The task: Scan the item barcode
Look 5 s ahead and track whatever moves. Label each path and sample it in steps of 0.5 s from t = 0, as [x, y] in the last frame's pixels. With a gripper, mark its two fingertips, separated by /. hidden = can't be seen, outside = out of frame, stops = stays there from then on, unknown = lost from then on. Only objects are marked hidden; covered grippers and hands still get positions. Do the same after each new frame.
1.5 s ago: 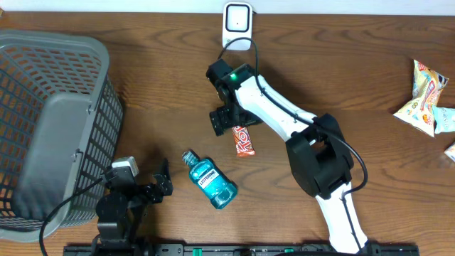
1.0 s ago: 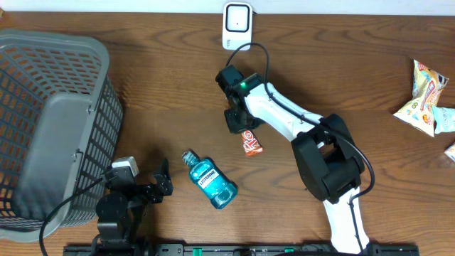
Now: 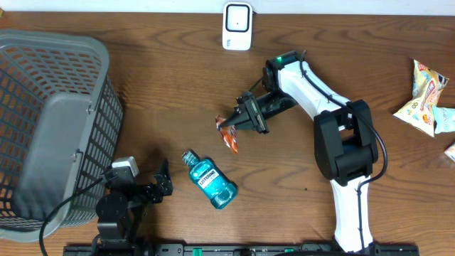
red-orange candy bar: [227, 134] [227, 107] [226, 81] [229, 41] [234, 17] [259, 31] [335, 61] [379, 77] [386, 80] [393, 83] [393, 83]
robot's right gripper: [221, 129]/[221, 129] [216, 126]/[216, 126] [214, 104]/[214, 104] [228, 32]/[228, 32] outside [250, 4]/[250, 4] [352, 50]/[352, 50] [386, 67]/[420, 76] [299, 45]/[322, 48] [201, 117]/[232, 99] [227, 154]/[258, 134]

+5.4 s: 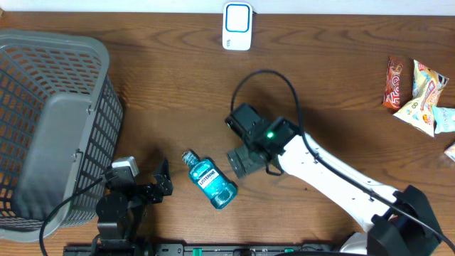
blue Listerine mouthwash bottle: [210, 181] [210, 181] [210, 181] [210, 181] [210, 181] [217, 173] [227, 161] [237, 148] [239, 145] [244, 144] [249, 144]
robot's right gripper: [237, 163]/[269, 148] [238, 167]/[270, 154] [231, 161]/[262, 147] [206, 187]/[231, 163] [202, 205]/[221, 175] [208, 196]/[227, 168] [222, 174]/[241, 156] [237, 159]/[263, 141] [231, 152]/[250, 132] [240, 149]/[252, 138] [244, 149]/[253, 142]

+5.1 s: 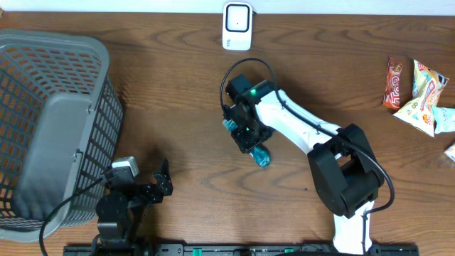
blue Listerine mouthwash bottle: [248, 144] [244, 146] [242, 146] [244, 146] [247, 146] [247, 146] [247, 146] [247, 146] [247, 145] [244, 141] [242, 136]
robot's right gripper: [243, 150]/[253, 143] [242, 148]/[250, 143] [235, 148]/[243, 143] [246, 140]/[253, 136] [241, 139]/[258, 133] [246, 140]/[273, 132] [241, 148]/[267, 141] [238, 162]/[251, 158] [238, 147]/[250, 150] [250, 143]/[256, 139] [241, 140]/[251, 128]

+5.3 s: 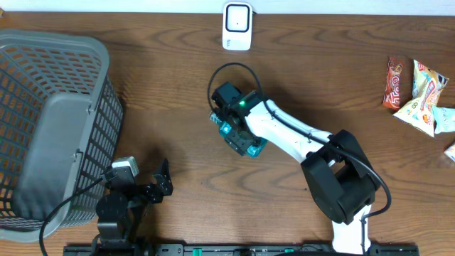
blue Listerine mouthwash bottle: [240, 134] [240, 134] [239, 135] [241, 132] [243, 129] [236, 135] [240, 140] [244, 141] [246, 140] stops
robot's right gripper: [240, 145]/[258, 127] [239, 136]/[263, 117] [233, 142]/[252, 125] [240, 143]/[245, 139] [242, 130]/[249, 125] [239, 139]/[245, 133] [240, 150]/[258, 136] [242, 154]/[263, 141] [220, 144]/[249, 126] [219, 130]/[244, 115] [229, 123]/[234, 120]

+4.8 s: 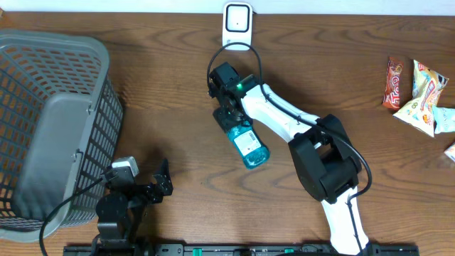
blue Listerine mouthwash bottle: [245, 142] [249, 145] [253, 148] [255, 149] [250, 142] [231, 115] [225, 98] [218, 84] [213, 71] [220, 77] [224, 76]
robot's right gripper: [223, 125]/[236, 117] [227, 103]/[227, 103] [230, 118]/[243, 110] [231, 134]/[241, 126] [236, 134]/[240, 132] [214, 88]/[218, 85] [213, 71]/[219, 69] [212, 63]/[217, 62] [213, 60]/[219, 58] [221, 62]/[228, 62] [206, 62]/[241, 60]

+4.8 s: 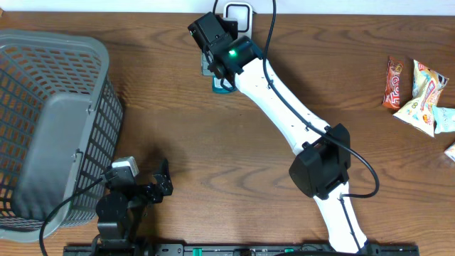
blue Listerine mouthwash bottle: [224, 76] [224, 75] [224, 75] [223, 75] [223, 76] [239, 94] [250, 114] [262, 84] [257, 35] [251, 17] [293, 36]
robot's right gripper: [211, 59]/[236, 60] [206, 67]/[237, 44] [227, 79]/[240, 55] [205, 77]/[216, 53] [210, 67]/[214, 60] [236, 76]/[243, 72] [239, 99]/[246, 96] [258, 73]/[268, 70] [246, 2]/outside outside [274, 11]/[277, 9]

